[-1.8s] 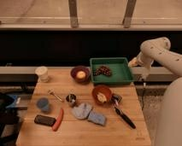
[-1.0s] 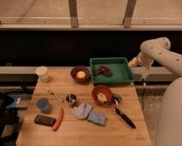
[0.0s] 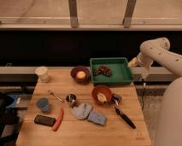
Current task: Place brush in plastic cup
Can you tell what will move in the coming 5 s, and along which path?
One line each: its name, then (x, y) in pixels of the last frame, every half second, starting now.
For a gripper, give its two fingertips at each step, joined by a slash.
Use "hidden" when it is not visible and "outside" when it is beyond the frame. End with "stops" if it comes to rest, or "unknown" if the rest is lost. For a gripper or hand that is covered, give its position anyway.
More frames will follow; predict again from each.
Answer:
robot's right gripper: (131, 65)/(150, 69) (126, 66)/(145, 68) (119, 74)/(138, 72) (112, 84)/(130, 79) (116, 91)/(134, 86) (116, 98)/(134, 93) (116, 98)/(134, 93) (114, 101)/(132, 96) (114, 102)/(131, 98) (112, 103)/(129, 99) (111, 104)/(123, 101)

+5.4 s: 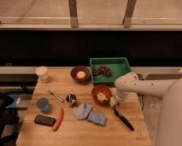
black-handled dish brush: (122, 113) (123, 114) (127, 111) (130, 102) (123, 94) (112, 86) (103, 79) (98, 76) (98, 76) (89, 73) (75, 74)
robot's right gripper: (115, 104)/(119, 102) (118, 103)/(119, 103) (124, 100)/(125, 100) (129, 90)/(131, 90) (123, 83)/(124, 83) (109, 76)/(110, 75) (97, 69)/(98, 68) (93, 68)/(94, 67) (93, 68)/(94, 67) (84, 65)/(84, 64) (72, 67)/(72, 66)

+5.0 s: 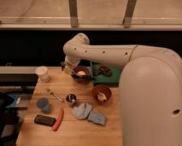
black-handled dish brush: (75, 74) (68, 77) (65, 79) (63, 80) (56, 83) (53, 89) (52, 93) (52, 95) (53, 97) stops
robot's right gripper: (72, 67)/(72, 66) (61, 73)/(61, 72) (58, 77)/(58, 76) (57, 78)/(57, 76) (50, 80)/(50, 79) (46, 86)/(46, 85) (44, 91)/(44, 90) (46, 92)/(46, 91) (47, 94)/(47, 93) (46, 97)/(47, 95) (46, 96)/(46, 95)

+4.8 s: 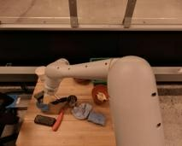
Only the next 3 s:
black-handled dish brush: (53, 99) (53, 95) (54, 92) (53, 96) (53, 99) (53, 100) (54, 100)
robot's right gripper: (46, 97)/(46, 96) (46, 93)/(46, 92) (48, 92)/(47, 91) (46, 95)/(46, 94) (46, 99)/(46, 98) (47, 101)/(47, 100) (47, 101)/(48, 100)

